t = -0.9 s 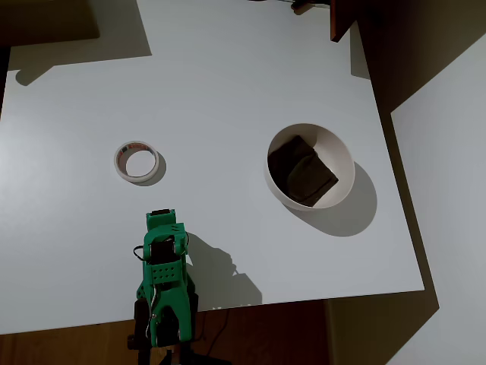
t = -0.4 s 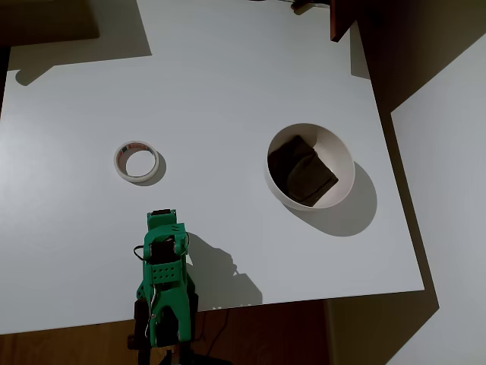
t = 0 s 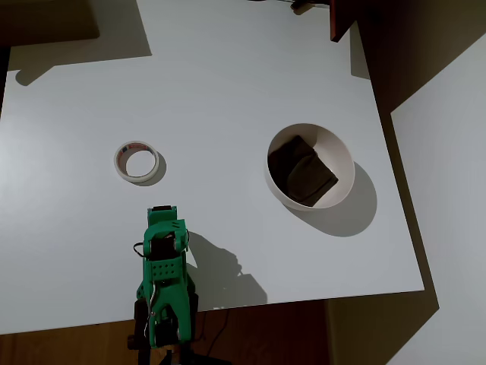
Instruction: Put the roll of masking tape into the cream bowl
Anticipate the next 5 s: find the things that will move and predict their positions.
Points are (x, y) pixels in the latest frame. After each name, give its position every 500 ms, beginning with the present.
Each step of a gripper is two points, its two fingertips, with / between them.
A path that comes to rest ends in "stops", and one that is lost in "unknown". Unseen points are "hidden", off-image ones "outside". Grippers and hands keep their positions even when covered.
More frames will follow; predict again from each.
roll of masking tape: (137, 162) (137, 162) (137, 162) (137, 162) (137, 162) (137, 162) (138, 162) (139, 151) (160, 147) (225, 156) (288, 147)
gripper: (165, 213)/(165, 213) (163, 199)/(163, 197) (151, 196)/(150, 176) (147, 188)/(146, 168) (149, 184)/(150, 166) (148, 187)/(148, 170) (142, 185)/(142, 182) (142, 174)/(142, 171) (160, 161)/(160, 158) (213, 178)/(214, 175) (277, 165)/(280, 163)

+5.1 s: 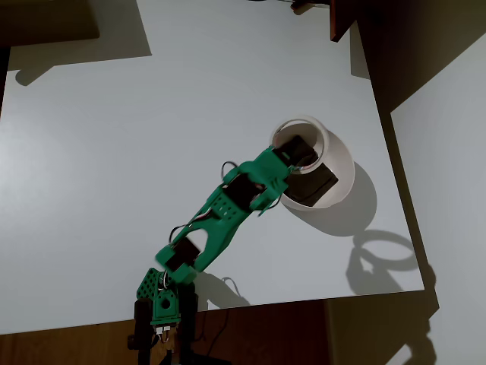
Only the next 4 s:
roll of masking tape: (300, 144) (310, 155) (316, 166) (309, 174) stops
gripper: (285, 160)/(287, 157) (302, 159)/(304, 157) (308, 177)/(310, 175) (304, 171)/(308, 169) (264, 143)/(264, 143) (171, 136)/(171, 136) (155, 177)/(155, 177) (161, 207)/(161, 207) (164, 215)/(164, 215)

